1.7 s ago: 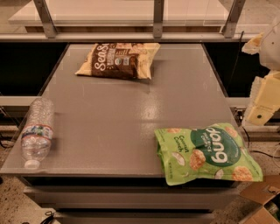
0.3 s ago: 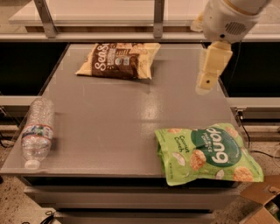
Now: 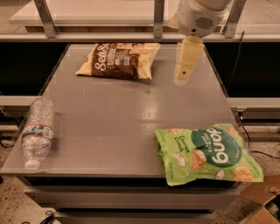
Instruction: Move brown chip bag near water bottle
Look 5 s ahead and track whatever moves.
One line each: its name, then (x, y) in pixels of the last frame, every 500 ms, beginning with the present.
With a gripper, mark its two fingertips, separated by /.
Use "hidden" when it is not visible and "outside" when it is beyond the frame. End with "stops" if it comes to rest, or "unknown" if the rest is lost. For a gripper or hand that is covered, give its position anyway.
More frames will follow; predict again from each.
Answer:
brown chip bag: (120, 61) (120, 61) (120, 61) (120, 61) (120, 61) (120, 61) (120, 61) (120, 60) (118, 58) (116, 54) (114, 50)
robot gripper with yellow fingers: (179, 83)/(170, 26) (163, 78)/(155, 24) (151, 73)/(145, 24) (141, 70)/(137, 24) (131, 67)/(130, 24) (127, 68)/(126, 26) (124, 66)/(123, 36) (122, 62)/(120, 45) (120, 58)/(119, 47) (117, 53)/(116, 45) (111, 44)/(110, 38)

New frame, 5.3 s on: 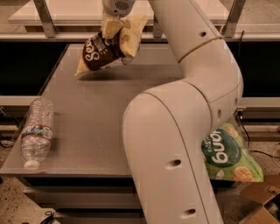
brown chip bag: (112, 47) (105, 42) (102, 45) (101, 49) (99, 50) (97, 53) (97, 57) (98, 64) (97, 70) (95, 76) (94, 84)
robot gripper with yellow fingers: (107, 39)/(105, 33) (100, 34)/(98, 28) (97, 35)/(94, 29) (96, 38)/(93, 32) (94, 39)/(91, 33) (93, 41)/(90, 35) (94, 44)/(91, 38) (96, 50)/(92, 43) (96, 54)/(91, 47) (94, 60)/(89, 52) (92, 66)/(87, 59)

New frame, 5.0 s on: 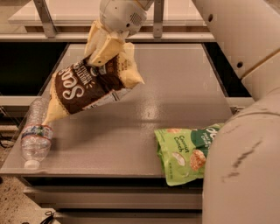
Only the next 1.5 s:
brown chip bag: (94, 84) (93, 90) (93, 96) (102, 104)
robot gripper with yellow fingers: (92, 66)/(87, 59) (92, 72)/(87, 65) (91, 78)/(86, 70) (97, 86)/(84, 70)

